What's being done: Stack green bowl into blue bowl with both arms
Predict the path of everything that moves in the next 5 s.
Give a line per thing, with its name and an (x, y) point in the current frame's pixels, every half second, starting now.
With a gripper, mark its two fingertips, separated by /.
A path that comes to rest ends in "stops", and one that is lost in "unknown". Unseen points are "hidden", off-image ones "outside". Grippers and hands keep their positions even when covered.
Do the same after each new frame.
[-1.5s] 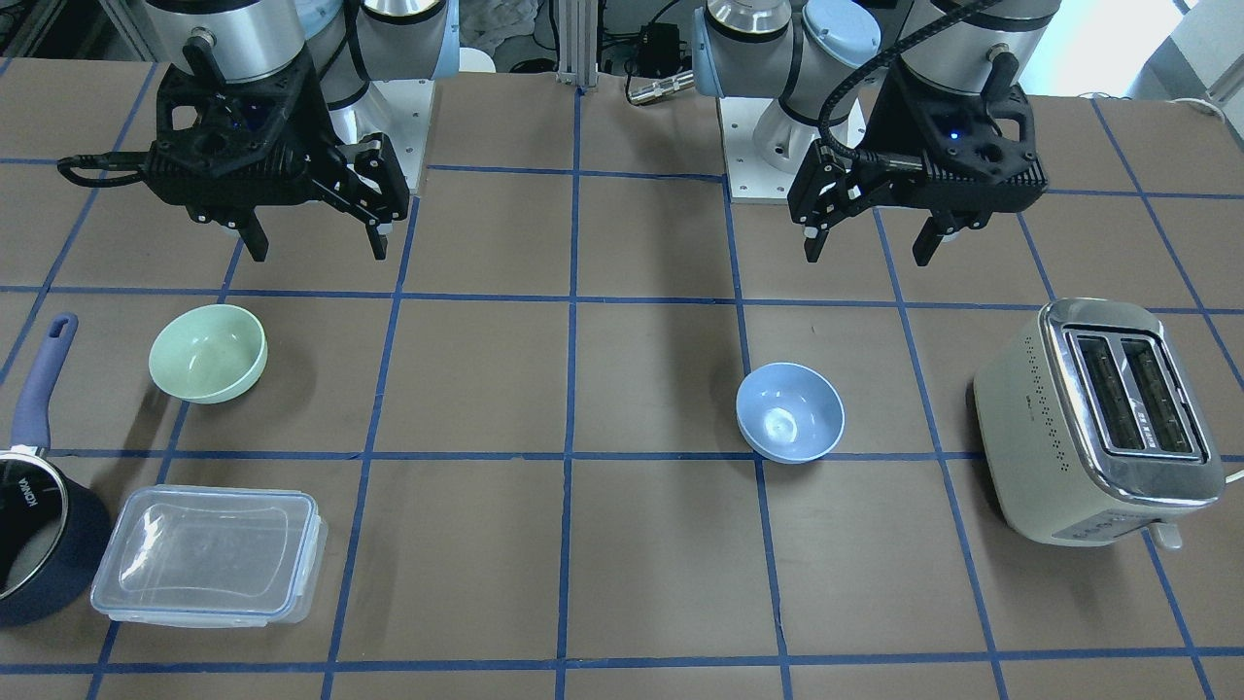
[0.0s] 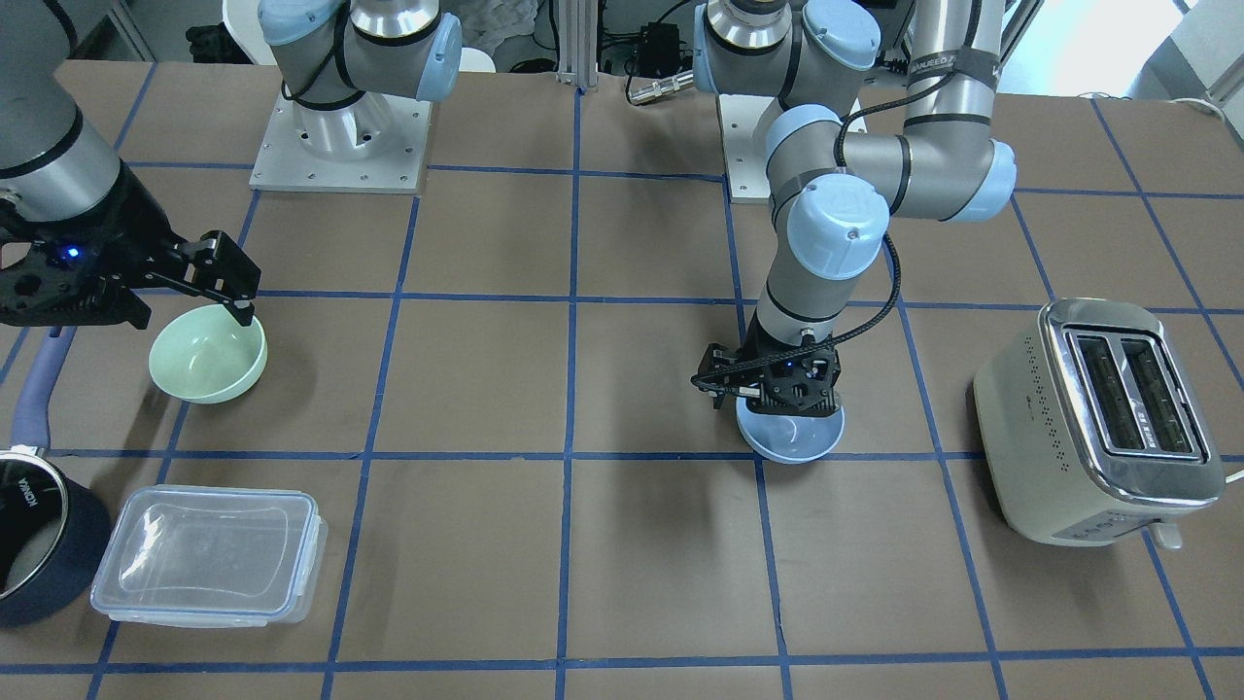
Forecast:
green bowl: (208, 354) (208, 354) (208, 354) (208, 354) (208, 354) (265, 359) (337, 365) (409, 371) (503, 381) (546, 392) (553, 403)
blue bowl: (789, 412) (789, 412) (726, 409) (654, 405) (583, 401) (564, 403) (560, 405) stops
robot's left gripper: (789, 416)/(721, 412) (748, 423)/(698, 417) (722, 431)/(719, 430) (611, 426)/(607, 425) (512, 406)/(508, 406) (516, 413)/(509, 413) (575, 423)/(509, 414) (732, 384)/(644, 375) (810, 314)/(719, 307) (862, 304)/(768, 296) (902, 292)/(808, 285)
robot's right gripper: (247, 316)/(152, 319) (209, 335)/(123, 342) (190, 340)/(115, 344) (206, 348)/(138, 349) (191, 350)/(153, 350) (167, 351)/(163, 351) (218, 360)/(215, 360) (361, 366)/(358, 365) (480, 370)/(476, 369) (503, 383)/(500, 382) (518, 394)/(482, 389)

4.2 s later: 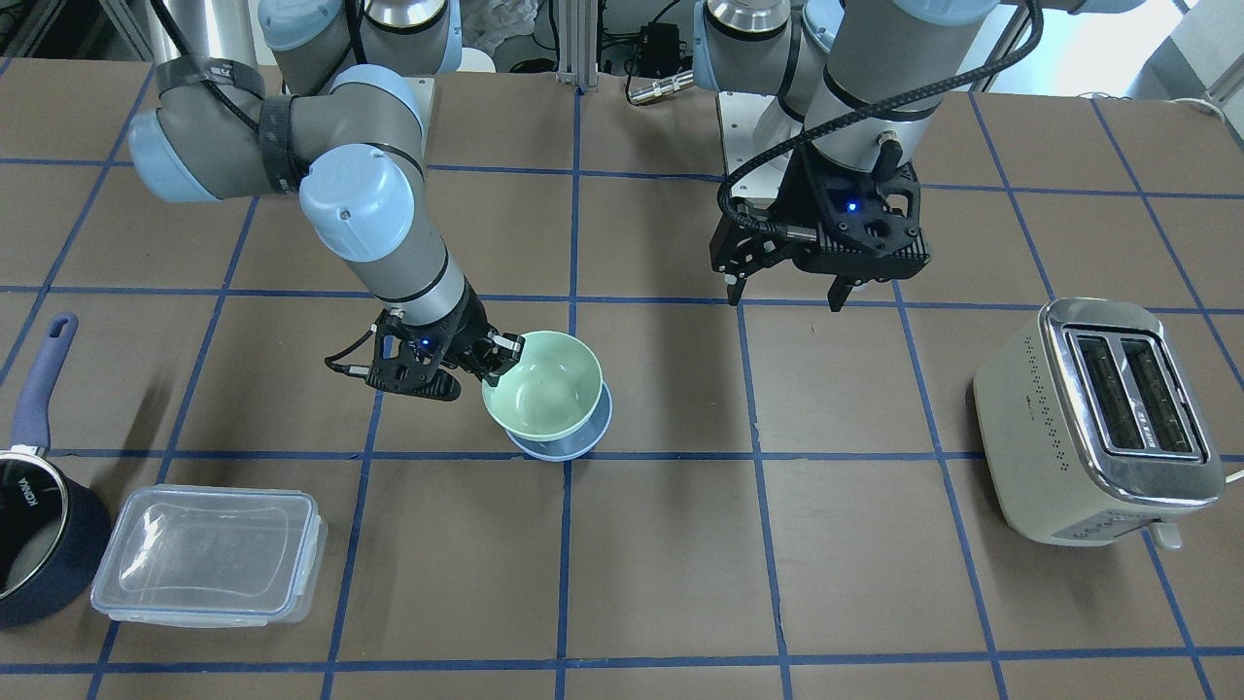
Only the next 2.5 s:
robot's left gripper: (828, 309)/(737, 301) (891, 298)/(796, 291) (909, 288)/(815, 282) stops
robot's right gripper: (494, 377)/(490, 377) (507, 387)/(502, 386) (508, 399)/(452, 392) (437, 357)/(350, 352) (323, 270)/(222, 271) (307, 253)/(202, 252)

